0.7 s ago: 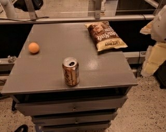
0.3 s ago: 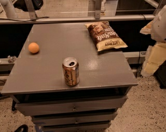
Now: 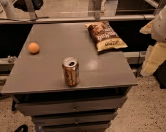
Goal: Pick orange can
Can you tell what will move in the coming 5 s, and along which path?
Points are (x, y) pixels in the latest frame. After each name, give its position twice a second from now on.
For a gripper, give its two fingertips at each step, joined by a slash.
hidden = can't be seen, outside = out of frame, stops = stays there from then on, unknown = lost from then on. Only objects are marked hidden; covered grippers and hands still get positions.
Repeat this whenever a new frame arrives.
robot gripper: (142, 75)/(140, 31) (136, 81)/(136, 40) (121, 85)/(124, 45) (101, 88)/(108, 49) (93, 89)/(101, 50) (90, 89)/(99, 50) (83, 89)/(93, 51) (74, 88)/(84, 53) (65, 88)/(75, 55) (61, 82)/(69, 60) (60, 80)/(67, 63)

